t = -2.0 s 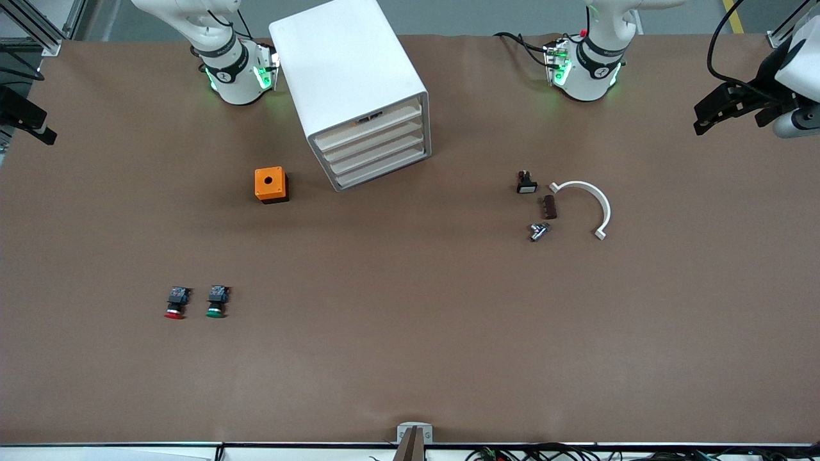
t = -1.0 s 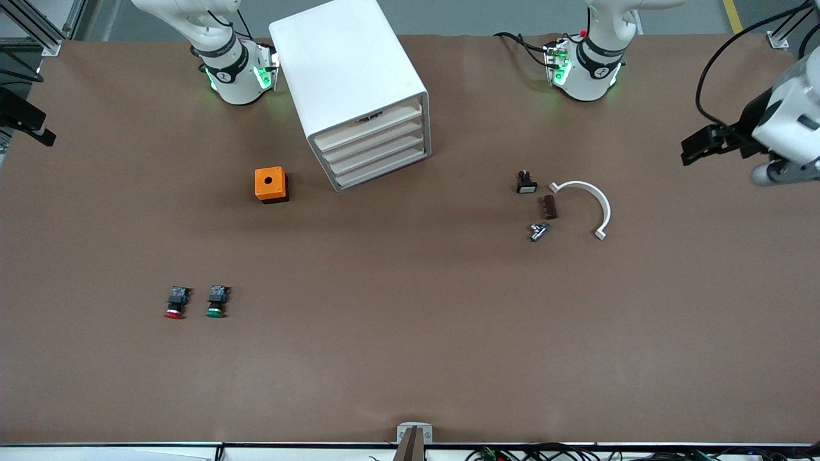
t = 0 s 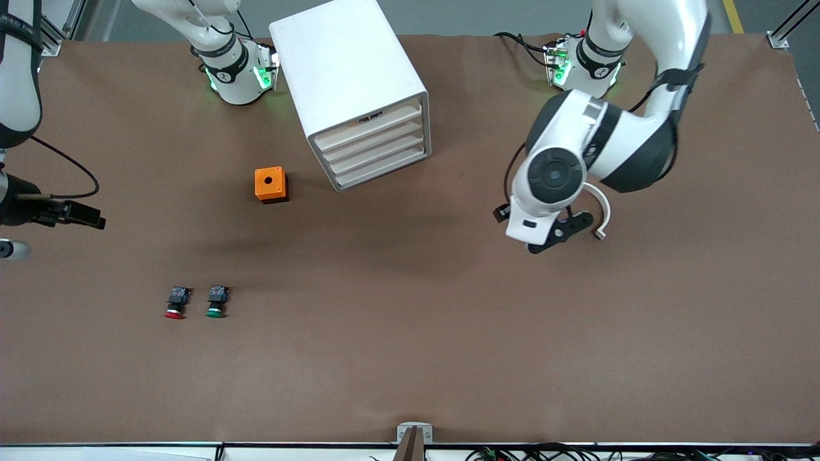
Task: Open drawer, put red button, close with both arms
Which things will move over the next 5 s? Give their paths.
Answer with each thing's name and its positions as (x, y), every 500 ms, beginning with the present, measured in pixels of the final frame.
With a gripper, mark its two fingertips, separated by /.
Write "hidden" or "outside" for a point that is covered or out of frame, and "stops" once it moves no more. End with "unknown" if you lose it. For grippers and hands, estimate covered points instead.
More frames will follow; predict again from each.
red push button: (177, 302) (177, 302) (177, 302) (177, 302) (177, 302) (177, 302) (176, 302) (173, 301) (193, 275) (258, 233) (332, 196)
white cabinet drawer: (352, 85) (352, 85) (352, 85) (352, 85) (352, 85) (352, 85) (352, 85) (368, 125) (383, 155) stops
robot's left gripper: (509, 212)/(546, 192) (463, 203)/(483, 171) (437, 197)/(444, 162) (418, 185)/(412, 157) (394, 161)/(387, 139) (386, 148)/(380, 130) (383, 141)/(379, 131) (390, 158)/(388, 154) (410, 192)/(409, 188) (419, 209)/(415, 195) (451, 238)/(444, 206)
robot's right gripper: (57, 221)/(102, 223) (88, 272)/(129, 275) (115, 293)/(152, 298) (140, 299)/(174, 305) (150, 295)/(182, 301) (160, 293)/(188, 299) (169, 295)/(183, 298) (169, 294)/(183, 297) (183, 267)/(197, 274) (262, 214)/(276, 224) (337, 181)/(349, 193)

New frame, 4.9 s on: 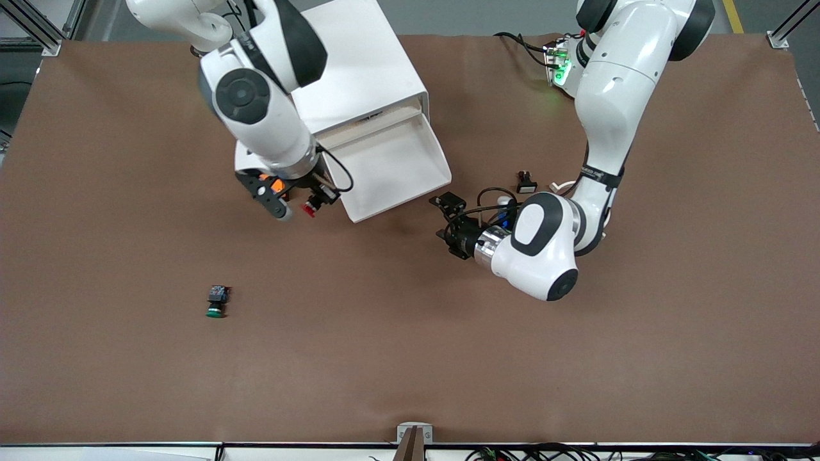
red push button: (318, 201) (372, 182) (385, 180) (395, 178) (395, 178) (395, 178) (395, 178) (393, 176) (386, 161) hidden hidden
white cabinet drawer: (383, 161) (383, 161) (383, 161) (383, 161) (383, 161) (383, 161) (383, 161) (381, 158) (374, 143) (364, 117) (354, 89)
robot's left gripper: (439, 231)/(432, 201) (486, 252)/(479, 216) (544, 278)/(542, 237) (566, 278)/(582, 240) (553, 268)/(586, 244) (493, 252)/(530, 240) (435, 222)/(470, 213) (401, 212)/(435, 201) (383, 194)/(416, 182) (364, 168)/(396, 155) (361, 157)/(392, 144)
robot's right gripper: (321, 186)/(333, 197) (373, 172)/(383, 183) (388, 165)/(396, 178) (396, 165)/(407, 183) (361, 172)/(387, 198) (243, 206)/(282, 223) (132, 226)/(175, 230) (64, 226)/(112, 226) (52, 222)/(100, 223) (27, 207)/(80, 209) outside/(53, 178)

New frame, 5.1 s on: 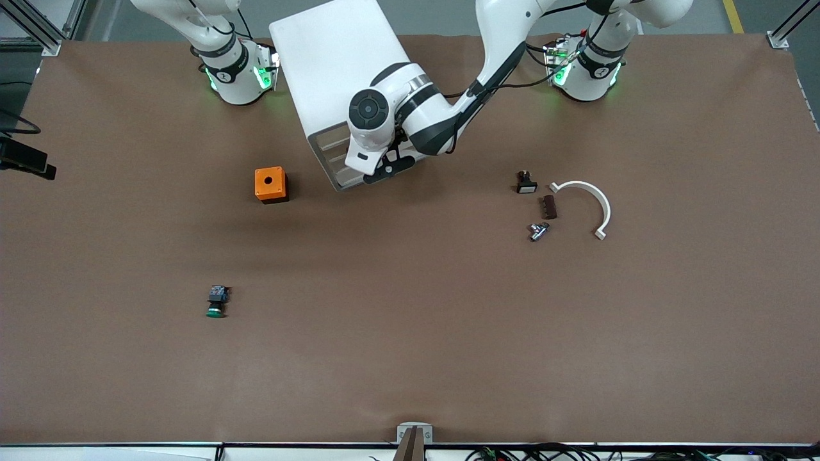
robot's left gripper: (362, 157)/(392, 144) (403, 204)/(433, 185) (477, 233)/(513, 213) (589, 232)/(633, 212) (670, 198)/(722, 185) (698, 163)/(753, 153) (706, 148)/(761, 138) (688, 148)/(740, 141) (692, 146)/(745, 139) stops
robot's right gripper: outside/(53, 173) (6, 157)/(62, 159) (16, 142)/(71, 142) (15, 142)/(70, 143) (13, 139)/(67, 140) (19, 140)/(72, 140) (21, 140)/(73, 140) (20, 140)/(72, 140) (15, 140)/(68, 140) stops

